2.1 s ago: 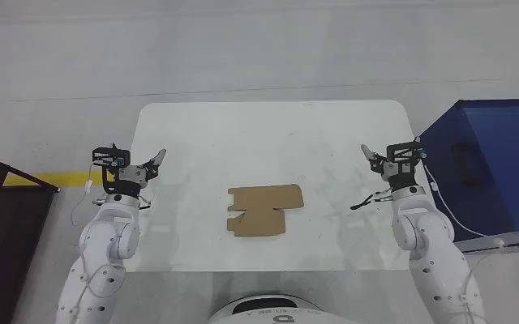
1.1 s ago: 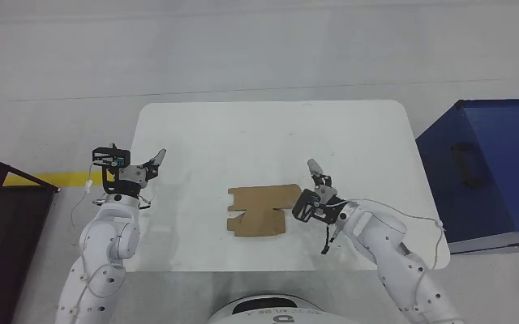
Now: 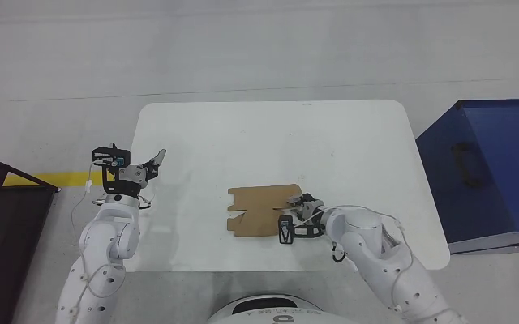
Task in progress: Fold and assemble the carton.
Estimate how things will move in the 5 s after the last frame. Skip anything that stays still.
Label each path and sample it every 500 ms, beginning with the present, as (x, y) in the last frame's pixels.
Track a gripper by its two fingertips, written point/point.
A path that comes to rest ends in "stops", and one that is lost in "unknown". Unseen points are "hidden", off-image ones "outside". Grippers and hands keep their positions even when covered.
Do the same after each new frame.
brown cardboard carton: (263, 209) (272, 185) (280, 162) (283, 142) (287, 122) (325, 125) (332, 119) (318, 109) (325, 106) stops
robot's right gripper: (291, 212)/(290, 194) (289, 196)/(289, 195) (312, 150)/(312, 149) (352, 116)/(352, 116) (327, 124)/(328, 124) (309, 140)/(309, 140) (294, 152)/(294, 152) (317, 123)/(318, 122) (371, 114)/(372, 114) (345, 120)/(346, 119) (337, 125)/(338, 125)

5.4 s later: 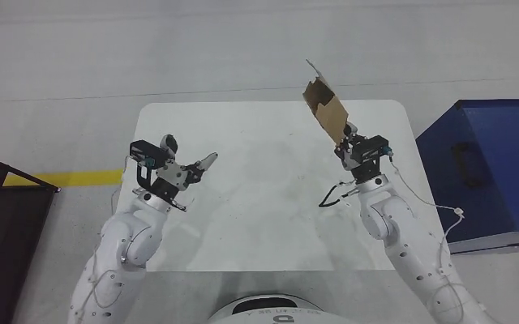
brown cardboard carton: (328, 107) (292, 109) (259, 114) (255, 110) (256, 118) (258, 114) (276, 139) (278, 138) (274, 143) (274, 148) (270, 150)
robot's left gripper: (172, 136)/(218, 157) (245, 141)/(280, 169) (242, 127)/(280, 145) (227, 120)/(264, 136) (237, 123)/(276, 147) (227, 118)/(264, 139) (200, 106)/(242, 131) (184, 92)/(241, 121) (201, 100)/(253, 133) (213, 110)/(261, 146) (206, 109)/(252, 152)
robot's right gripper: (337, 122)/(338, 122) (312, 117)/(313, 117) (286, 126)/(286, 125) (281, 134)/(282, 134) (281, 133)/(282, 133) (281, 140)/(282, 139) (302, 136)/(302, 135) (305, 134)/(306, 134) (301, 138)/(301, 137) (294, 141)/(295, 141) (303, 141)/(304, 140)

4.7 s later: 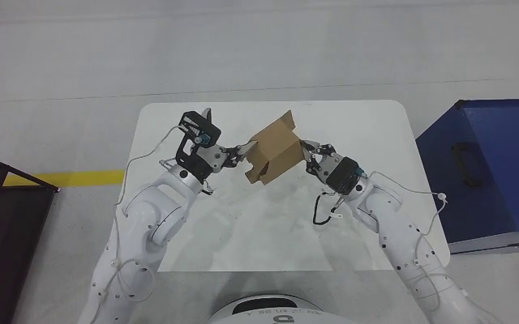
brown cardboard carton: (274, 150) (268, 150) (262, 150) (265, 151) (270, 152) (272, 155) (273, 157) (275, 159) (283, 155) (289, 152) (285, 150)
robot's left gripper: (211, 110)/(259, 146) (204, 111)/(250, 153) (226, 116)/(266, 160) (203, 113)/(245, 155) (195, 112)/(239, 155) (195, 94)/(245, 150) (226, 108)/(261, 165) (230, 107)/(266, 162) (213, 106)/(253, 161) (181, 106)/(229, 152) (191, 113)/(236, 160)
robot's right gripper: (297, 142)/(297, 141) (298, 141)/(299, 140) (284, 145)/(285, 144) (293, 148)/(293, 148) (297, 150)/(297, 149) (297, 150)/(298, 150) (299, 153)/(299, 153) (291, 155)/(292, 155) (301, 151)/(301, 150) (309, 147)/(309, 147) (300, 144)/(300, 143)

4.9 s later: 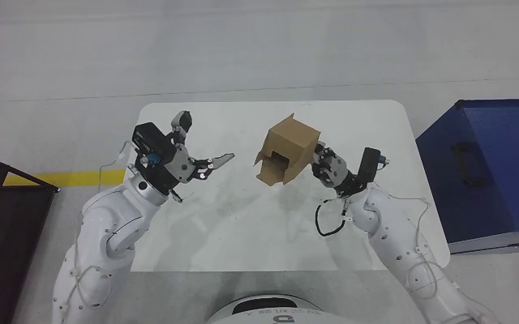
brown cardboard carton: (288, 151) (273, 147) (270, 151) (266, 156) (263, 158) (267, 154) (270, 150) (275, 146) (283, 144) (291, 141) (290, 141)
robot's left gripper: (189, 112)/(235, 158) (198, 113)/(242, 162) (205, 114)/(247, 164) (203, 113)/(246, 162) (218, 118)/(255, 184) (233, 119)/(264, 179) (210, 99)/(254, 156) (180, 118)/(218, 150) (187, 128)/(211, 148) (227, 158)/(224, 159) (235, 166)/(228, 158)
robot's right gripper: (303, 144)/(303, 144) (288, 143)/(288, 142) (274, 152)/(274, 151) (274, 155)/(274, 155) (276, 153)/(276, 153) (278, 155)/(278, 154) (281, 152)/(281, 151) (298, 142)/(298, 142) (302, 143)/(302, 143) (311, 138)/(312, 138) (312, 137)/(313, 137)

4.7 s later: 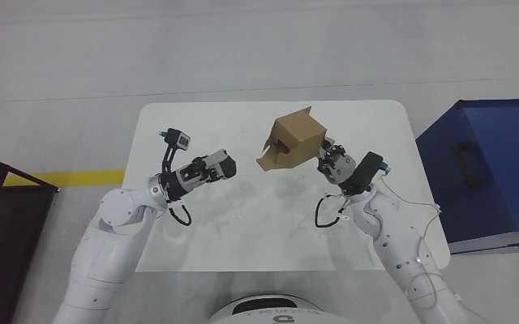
brown cardboard carton: (294, 140) (288, 142) (284, 144) (279, 148) (274, 149) (283, 148) (289, 147) (289, 152) (287, 155) (281, 154) (272, 158)
robot's left gripper: (235, 162)/(223, 153) (245, 173)/(228, 156) (257, 167)/(254, 158) (262, 170)/(262, 167) (253, 166)/(253, 160) (226, 161)/(226, 160) (229, 149)/(234, 184) (223, 141)/(228, 198) (248, 163)/(252, 231) (223, 144)/(229, 212) (240, 152)/(241, 224)
robot's right gripper: (312, 138)/(312, 137) (309, 138)/(309, 137) (303, 143)/(303, 142) (297, 146)/(297, 146) (295, 148)/(295, 148) (300, 148)/(300, 148) (304, 146)/(305, 146) (307, 147)/(307, 146) (296, 158)/(296, 157) (290, 157)/(290, 157) (277, 165)/(277, 165)

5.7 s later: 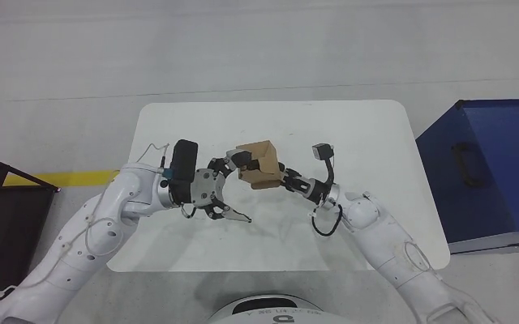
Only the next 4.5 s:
brown cardboard carton: (259, 164) (255, 166) (252, 166) (250, 167) (247, 167) (245, 169) (245, 171) (246, 173) (249, 185) (251, 190)
robot's left gripper: (252, 153)/(249, 224) (258, 152)/(252, 221) (263, 159)/(255, 218) (249, 153)/(246, 185) (240, 155)/(240, 174) (234, 148)/(235, 171) (236, 162)/(236, 163) (234, 147)/(233, 173) (215, 136)/(216, 194) (240, 161)/(235, 227)
robot's right gripper: (267, 169)/(267, 169) (263, 170)/(263, 170) (262, 171)/(262, 171) (259, 172)/(259, 172) (257, 174)/(257, 174) (257, 179)/(257, 179) (258, 184)/(258, 184) (259, 183)/(259, 183) (259, 185)/(259, 185) (260, 188)/(260, 188)

